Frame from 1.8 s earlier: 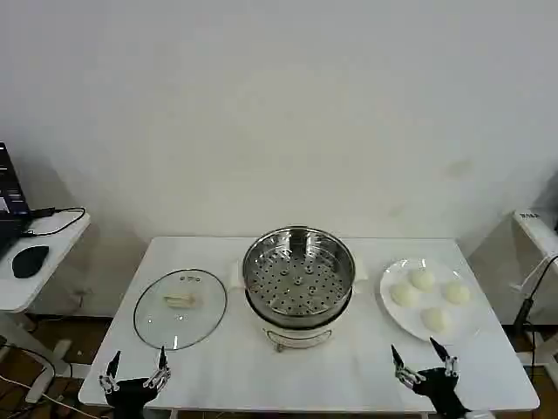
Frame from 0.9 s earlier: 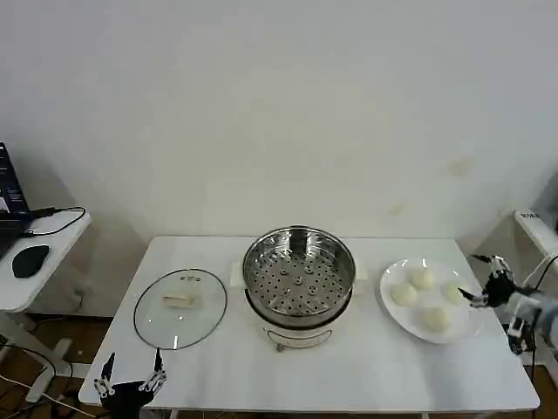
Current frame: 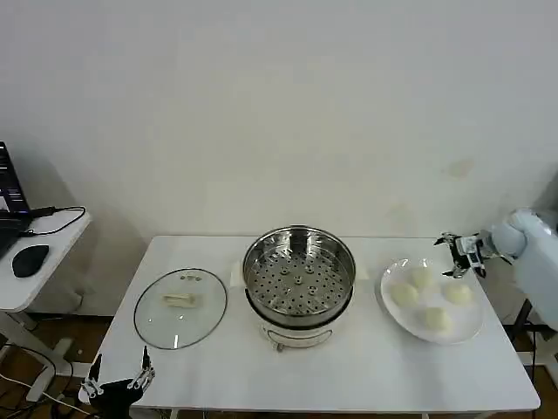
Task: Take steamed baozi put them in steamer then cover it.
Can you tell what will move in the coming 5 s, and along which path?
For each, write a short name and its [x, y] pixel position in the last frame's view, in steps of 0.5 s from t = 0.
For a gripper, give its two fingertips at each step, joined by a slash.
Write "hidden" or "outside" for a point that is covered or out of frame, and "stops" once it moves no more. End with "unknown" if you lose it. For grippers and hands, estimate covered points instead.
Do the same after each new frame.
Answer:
white baozi: [423, 278] [423, 278] [423, 278] [423, 278] [423, 278] [423, 278] [427, 260] [393, 227] [344, 217] [305, 237] [293, 249]
robot's left gripper: [104, 349]/[144, 342] [107, 350]/[146, 343] [105, 352]/[145, 345] [105, 353]/[145, 345] [106, 352]/[146, 345] [105, 353]/[145, 345] [109, 351]/[148, 344] [112, 348]/[151, 341] [107, 342]/[146, 335] [101, 339]/[140, 331] [99, 339]/[139, 330]
robot's right gripper: [439, 275]/[432, 250] [438, 286]/[430, 262] [432, 291]/[425, 268] [427, 291]/[420, 269] [426, 291]/[420, 272] [426, 287]/[422, 273] [428, 266]/[424, 251] [402, 228]/[394, 212] [339, 225]/[327, 210] [306, 252]/[290, 241] [303, 257]/[287, 250]

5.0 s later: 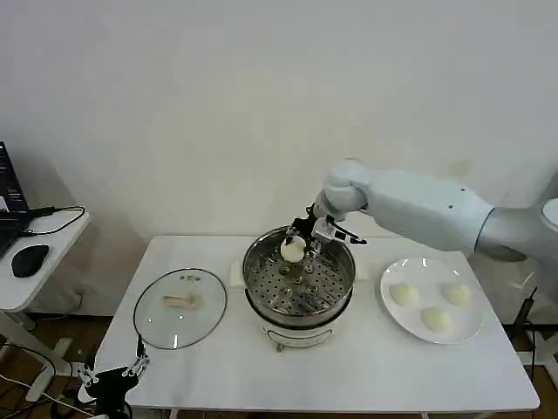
robot's left gripper: [99, 339]/[139, 330] [101, 339]/[141, 331] [101, 340]/[141, 331] [105, 335]/[144, 328] [116, 319]/[154, 315] [122, 321]/[160, 319] [121, 327]/[159, 324] stops
robot's right gripper: [303, 257]/[287, 250] [306, 259]/[290, 253] [310, 258]/[285, 248] [321, 241]/[296, 227] [398, 252]/[377, 230] [433, 298]/[418, 272] [424, 305]/[413, 279] [409, 304]/[401, 279] [405, 305]/[397, 281] [405, 305]/[398, 284] [407, 305]/[402, 287]

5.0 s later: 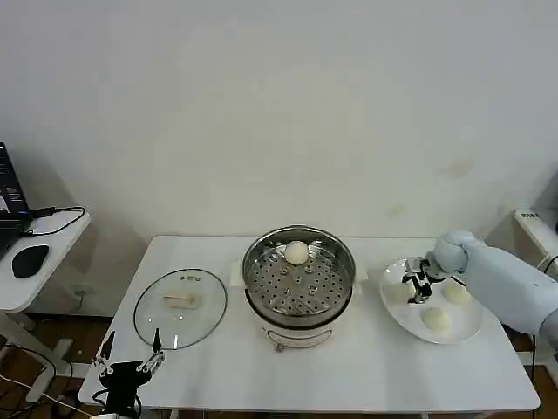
white baozi: [401, 292] [413, 269] [387, 227] [329, 242] [281, 257] [275, 268] [271, 275] stops
robot's left gripper: [118, 327]/[157, 324] [121, 325]/[159, 322] [118, 319]/[156, 317] [112, 315]/[150, 312] [110, 311]/[148, 307] [109, 310]/[148, 306] [110, 310]/[149, 306] [113, 309]/[151, 306] [120, 309]/[158, 308] [126, 316]/[163, 316] [124, 321]/[162, 321]
robot's right gripper: [407, 305]/[402, 287] [415, 279]/[410, 260] [381, 239]/[375, 217] [315, 253]/[310, 231] [276, 274]/[274, 252] [270, 286]/[269, 264] [270, 291]/[268, 264] [277, 275]/[276, 248] [359, 261]/[352, 231] [436, 304]/[426, 273] [470, 316]/[457, 287]

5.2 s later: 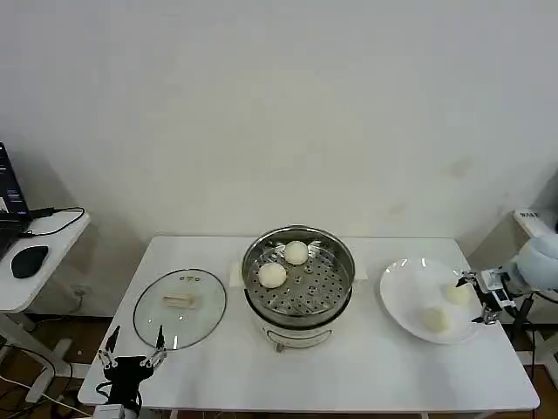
white baozi: [436, 319] [436, 319] [436, 319] [432, 306] [427, 285] [421, 264] [394, 263] [354, 274] [314, 286] [298, 294] [299, 296]
robot's left gripper: [124, 322]/[161, 322] [122, 325]/[160, 324] [121, 326]/[159, 325] [121, 326]/[159, 325] [121, 326]/[158, 324] [122, 323]/[159, 322] [119, 323]/[156, 321] [111, 325]/[149, 322] stops
robot's right gripper: [466, 322]/[454, 292] [452, 330]/[441, 302] [443, 333]/[433, 306] [438, 331]/[432, 310] [437, 326]/[432, 310] [433, 291]/[428, 274] [379, 242]/[371, 224] [321, 265]/[309, 250] [307, 294]/[292, 282] [305, 303]/[289, 292] [312, 307]/[286, 289]

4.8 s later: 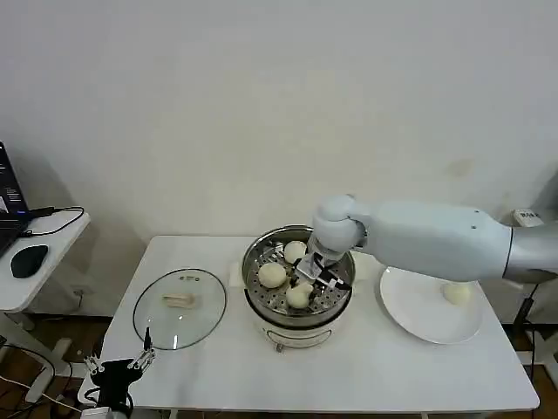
white baozi: [457, 292] [457, 292] [457, 292] [457, 292] [457, 292] [457, 292] [457, 292] [457, 292] [456, 292] [457, 289] [461, 271]
robot's left gripper: [109, 327]/[147, 323] [110, 327]/[148, 323] [110, 324]/[149, 320] [118, 310]/[156, 309] [122, 307]/[160, 308] [117, 313]/[155, 313] stops
robot's right gripper: [311, 307]/[287, 291] [314, 305]/[288, 287] [319, 281]/[295, 261] [383, 255]/[365, 229] [453, 277]/[441, 249] [473, 291]/[465, 264] [467, 301]/[461, 276] [458, 304]/[453, 279] [458, 304]/[453, 282] [458, 302]/[455, 284] [462, 287]/[458, 267]

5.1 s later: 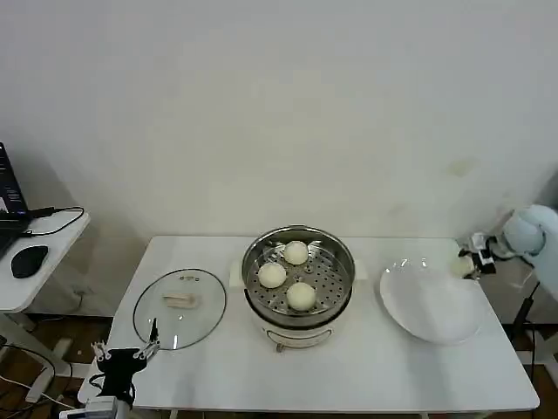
white baozi: [461, 266] [420, 234] [359, 230] [326, 249] [325, 256] [324, 264] stops
robot's left gripper: [117, 315]/[155, 314] [120, 311]/[158, 311] [119, 310]/[157, 310] [119, 308]/[157, 308] [119, 306]/[156, 306] [119, 307]/[156, 306] [118, 307]/[156, 306] [119, 306]/[156, 306] [120, 306]/[157, 306] [124, 305]/[161, 305] [130, 305]/[166, 305]
robot's right gripper: [461, 280]/[457, 260] [421, 246]/[415, 224] [356, 244]/[349, 221] [326, 265]/[322, 243] [325, 279]/[323, 258] [321, 282]/[319, 262] [320, 281]/[318, 261] [319, 282]/[317, 255] [319, 270]/[317, 243] [317, 248]/[321, 218] [317, 206]/[335, 175]

